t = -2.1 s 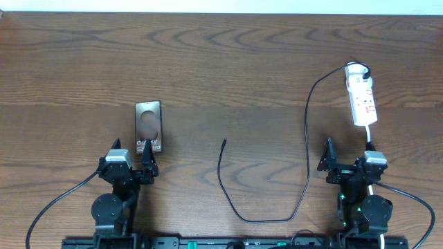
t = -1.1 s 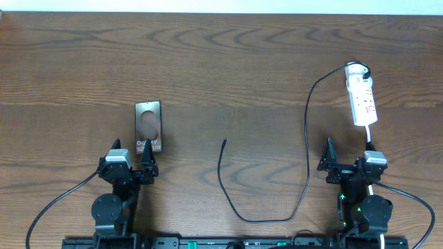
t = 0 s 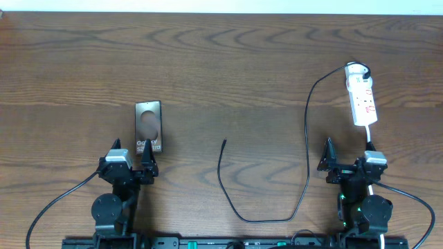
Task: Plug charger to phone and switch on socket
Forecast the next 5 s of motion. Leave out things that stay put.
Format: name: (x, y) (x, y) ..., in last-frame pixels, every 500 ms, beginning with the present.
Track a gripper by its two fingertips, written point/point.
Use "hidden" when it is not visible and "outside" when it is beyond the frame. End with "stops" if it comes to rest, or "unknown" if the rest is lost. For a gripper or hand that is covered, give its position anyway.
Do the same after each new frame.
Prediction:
robot's left gripper: (122, 142)/(149, 141) (122, 142)/(149, 141) (122, 142)/(149, 141) (120, 143)/(147, 142) (115, 137)/(144, 137) (115, 133)/(144, 134) (111, 126)/(141, 126) (111, 107)/(141, 106) (132, 111)/(144, 111) (122, 107)/(156, 105) (130, 117)/(161, 114)

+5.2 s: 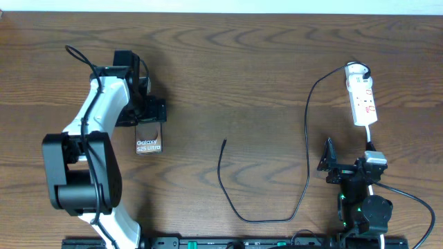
robot's left gripper: (133, 123)/(163, 119) (132, 126)/(162, 122) (133, 133)/(163, 129) (134, 132)/(164, 129) (137, 131)/(166, 129) (135, 131)/(165, 129) (136, 131)/(165, 129) (136, 131)/(166, 129) (138, 131)/(164, 129) stops

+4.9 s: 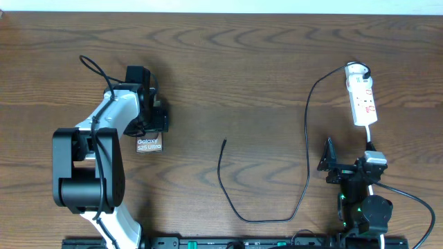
Galaxy smartphone: (149, 127) (149, 127) (149, 127) (149, 127) (147, 120) (147, 106) (163, 101) (184, 98) (183, 98) (182, 98) (173, 107)
robot's left gripper: (139, 130)/(163, 129) (141, 130)/(161, 129) (140, 130)/(161, 129) (140, 130)/(161, 129) (140, 130)/(161, 128) (129, 107)/(153, 104) (165, 105)/(182, 93) (185, 108)/(184, 82) (183, 107)/(181, 80) (183, 107)/(181, 80) (179, 107)/(178, 81)

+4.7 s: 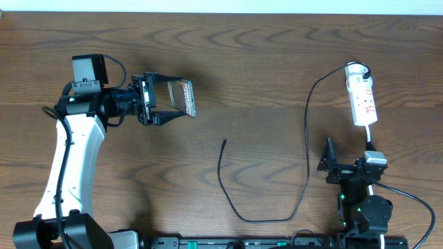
Galaxy smartphone: (182, 98) (167, 113) (157, 120) (156, 120) (156, 120) (155, 120) (155, 120) (158, 120) (168, 122) (180, 125) (187, 128)
robot's left gripper: (183, 107)/(181, 80) (169, 120)/(171, 95) (153, 129)/(160, 106) (152, 129)/(159, 106) (152, 129)/(159, 105) (152, 129)/(159, 105) (152, 129)/(158, 105) (156, 130)/(161, 106) (174, 132)/(179, 108) (187, 137)/(190, 112) (189, 140)/(191, 115)
robot's right gripper: (330, 139)/(367, 143) (330, 139)/(367, 143) (330, 139)/(367, 143) (331, 138)/(369, 141) (314, 136)/(350, 130) (275, 114)/(282, 102) (236, 122)/(242, 120) (199, 127)/(216, 124) (195, 126)/(214, 124) (191, 128)/(209, 128) (192, 127)/(207, 128)

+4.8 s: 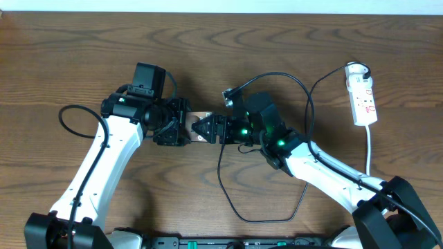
Galaxy smartphone: (185, 127) (190, 130) (192, 131) (192, 131) (195, 130) (210, 120) (220, 90) (210, 84) (196, 92) (191, 95) (189, 96)
robot's left gripper: (188, 138)/(190, 113) (194, 142)/(196, 117) (195, 143)/(198, 118) (196, 143)/(198, 118) (195, 146)/(199, 115) (183, 128)/(189, 95) (153, 101)/(159, 73) (164, 86)/(162, 66) (181, 96)/(177, 75) (180, 91)/(176, 77) (178, 87)/(177, 80)
robot's right gripper: (193, 126)/(208, 127) (193, 126)/(207, 128) (193, 128)/(202, 130) (197, 129)/(198, 129) (198, 129)/(198, 129) (211, 118)/(211, 118) (234, 80)/(234, 80) (220, 82)/(220, 82) (202, 90)/(202, 90) (197, 93)/(197, 93) (196, 94)/(196, 94)

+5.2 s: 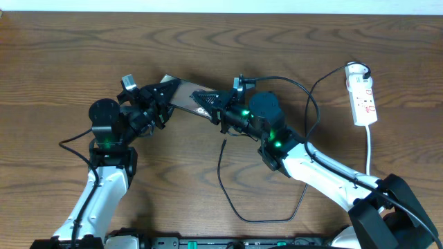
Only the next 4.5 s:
Galaxy smartphone: (187, 98) (185, 97) (185, 97) (185, 98) (184, 99) (183, 98) (182, 98) (141, 96) (122, 107) (123, 107)
robot's left gripper: (178, 86)/(177, 81) (178, 85)/(177, 83) (177, 84)/(177, 83) (178, 86)/(177, 81) (178, 87)/(176, 80) (177, 84)/(177, 83) (176, 85)/(176, 84) (128, 83)/(128, 83) (113, 91)/(113, 91) (113, 91)/(113, 91)
robot's right gripper: (194, 95)/(194, 96) (193, 95)/(193, 96) (192, 95)/(192, 96) (192, 96)/(192, 96) (191, 98)/(191, 98) (190, 97)/(190, 97) (185, 87)/(190, 109) (204, 80)/(214, 95) (213, 96)/(236, 110) (219, 102)/(246, 118)

